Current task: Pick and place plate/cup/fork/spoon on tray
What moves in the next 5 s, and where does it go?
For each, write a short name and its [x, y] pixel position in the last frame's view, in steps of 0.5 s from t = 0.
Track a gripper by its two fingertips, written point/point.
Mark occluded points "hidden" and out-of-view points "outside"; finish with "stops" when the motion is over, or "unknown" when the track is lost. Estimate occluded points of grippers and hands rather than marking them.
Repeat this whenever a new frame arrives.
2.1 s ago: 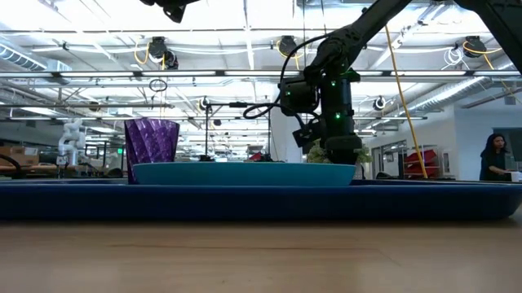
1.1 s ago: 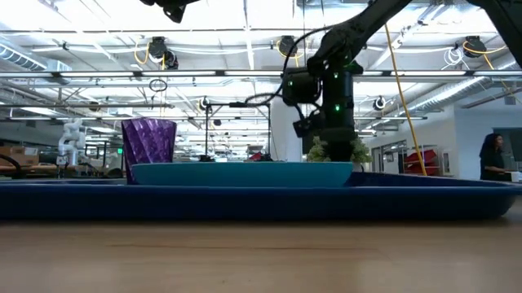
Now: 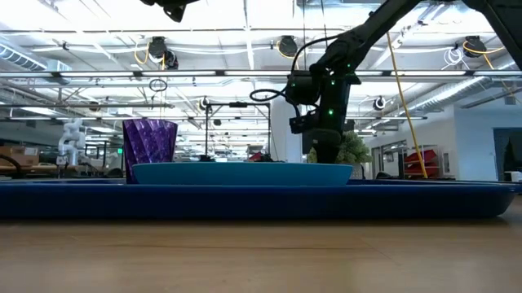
metal spoon with dark handle: hidden hidden hidden hidden hidden hidden hidden hidden [338, 130] [393, 122] [381, 155]
robot's left gripper: outside outside outside outside outside [207, 0]/outside [207, 0]/outside [207, 0]/outside [210, 10]/[209, 8] [213, 16]/[213, 16] [209, 25]/[210, 25]
robot's right gripper: [320, 178]/[321, 177] [318, 178]/[319, 177] [316, 179]/[317, 178] [320, 191]/[320, 189] [319, 192]/[319, 190] [326, 201]/[326, 199] [326, 200]/[326, 200] [312, 161]/[312, 161] [345, 135]/[345, 135] [369, 129]/[369, 129] [356, 162]/[356, 162]

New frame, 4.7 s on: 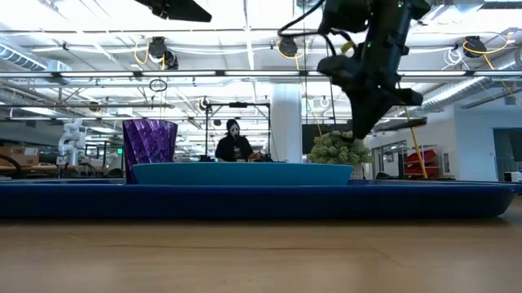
teal plate: [242, 176] [242, 176] [242, 176] [242, 176] [242, 176] [242, 176] [242, 176] [242, 176] [242, 176] [230, 176] [221, 176]
metal spoon with dark handle: [383, 129] [379, 173] [382, 181] [380, 182] [378, 183] stops
robot's left gripper: [211, 20]/[212, 19] [205, 33]/[206, 33] [202, 41]/[202, 42] [199, 46]/[199, 46] [199, 46]/[199, 47] [196, 51]/[196, 51] [192, 56]/[192, 56] [192, 56]/[192, 57] [195, 53]/[194, 53] [195, 53]/[195, 53] [190, 54]/[190, 54]
robot's right gripper: [356, 137]/[356, 137] [360, 175]/[360, 175] [373, 182]/[373, 182] [376, 182]/[376, 182] [377, 180]/[380, 180] [376, 180]/[380, 180] [352, 169]/[357, 169] [350, 165]/[354, 166] [353, 177]/[357, 178] [338, 178]/[343, 179] [329, 174]/[334, 175]

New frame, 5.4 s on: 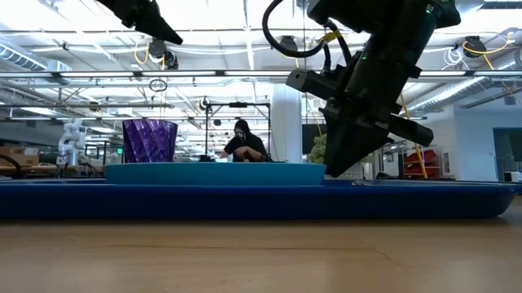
teal plate: [215, 176] [204, 176] stops
robot's left gripper: [183, 44]/[183, 44] [180, 46]/[180, 46] [172, 39]/[171, 39] [163, 12]/[162, 10] outside outside outside outside outside outside outside
robot's right gripper: [326, 172]/[330, 174] [323, 172]/[327, 173] [304, 120]/[307, 122] [199, 12]/[207, 31] [187, 15]/[198, 34] [282, 46]/[288, 51] [322, 54]/[328, 62] [327, 50]/[332, 59] [324, 48]/[329, 57] [324, 50]/[329, 59] [326, 54]/[331, 62]

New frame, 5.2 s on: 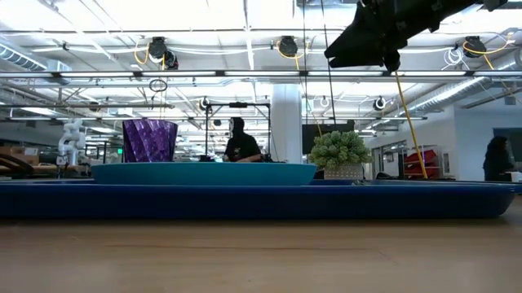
fork with orange handle: hidden hidden hidden hidden hidden hidden [258, 89] [282, 95] [305, 102] [316, 103] [317, 103]
robot's left gripper: outside outside outside outside [120, 33]/[120, 33] [236, 61]/[236, 61] [265, 105]/[265, 105] [302, 116]/[302, 116] [316, 101]/[316, 101] [313, 102]/[313, 102] [312, 103]/[312, 103]
robot's right gripper: [326, 54]/[331, 62] [327, 57]/[332, 65] [327, 57]/[332, 65] [327, 56]/[332, 65] [335, 66]/[338, 74] [364, 103]/[368, 108] [408, 129]/[415, 129] [419, 131]/[426, 130] [378, 103]/[385, 108] [362, 101]/[367, 116] [344, 90]/[348, 105]

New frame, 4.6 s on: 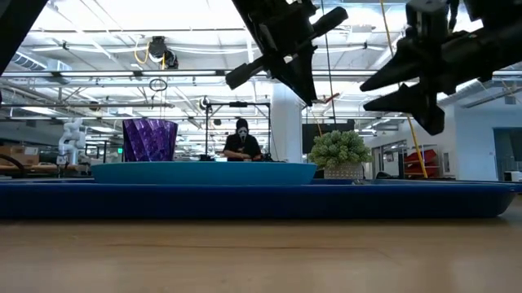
fork with orange handle: [317, 103] [317, 103] [319, 103] [323, 107] [324, 107] [331, 122] [340, 125] [362, 142] [372, 160] [381, 173] [382, 174]
robot's left gripper: [313, 102]/[312, 102] [313, 102]/[313, 103] [314, 101]/[314, 102] [313, 101]/[313, 101] [325, 85]/[316, 91] [290, 7]/[286, 13] outside outside [239, 13]/[239, 13] [238, 21]/[238, 21] [236, 23]/[236, 23]
robot's right gripper: [360, 90]/[363, 106] [335, 93]/[340, 108] [313, 102]/[319, 117] [316, 116]/[316, 116] [316, 120]/[316, 120] [327, 136]/[327, 136] [338, 137]/[338, 137] [357, 148]/[357, 148] [367, 167]/[367, 167] [366, 166]/[377, 181] [360, 156]/[375, 177]

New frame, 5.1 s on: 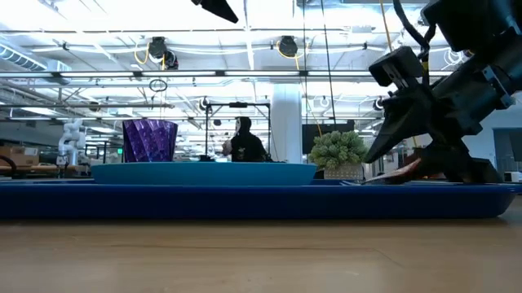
fork with orange handle: [382, 174] [368, 179] [357, 183] stops
robot's left gripper: [237, 23]/[237, 23] [237, 23]/[237, 24] [238, 22]/[238, 22] [247, 3]/outside outside outside outside [206, 16]/[207, 11] [203, 28]/[204, 24] [202, 25]/[202, 20] [202, 24]/[202, 19]
robot's right gripper: [364, 163]/[379, 183] [353, 171]/[367, 191] [350, 148]/[361, 168] [345, 84]/[345, 98] [354, 83]/[350, 91] [350, 103]/[347, 106] [383, 130]/[377, 128] [376, 145]/[361, 140] [354, 176]/[340, 169] [352, 184]/[338, 177] [347, 183]/[334, 175]

